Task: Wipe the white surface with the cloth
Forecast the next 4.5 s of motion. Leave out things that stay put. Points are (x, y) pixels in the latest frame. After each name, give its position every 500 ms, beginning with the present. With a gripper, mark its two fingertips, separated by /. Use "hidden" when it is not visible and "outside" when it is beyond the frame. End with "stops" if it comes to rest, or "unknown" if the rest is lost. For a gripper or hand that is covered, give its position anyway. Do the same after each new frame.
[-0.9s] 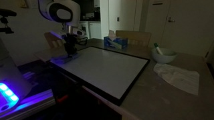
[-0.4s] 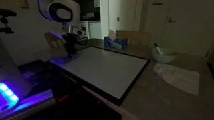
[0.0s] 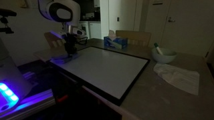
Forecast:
blue cloth: (65, 58) (84, 64) (89, 66) (92, 69) (96, 72) (105, 77) (113, 80) (119, 81) stops
gripper: (70, 58)/(70, 58) (90, 65)/(89, 65) (94, 67)/(93, 67) (95, 67)/(95, 67) (102, 72)/(101, 71) (111, 77)/(110, 76) (120, 79)/(118, 78) (126, 80)/(124, 79) (128, 77)/(120, 76) (125, 56)/(115, 58)

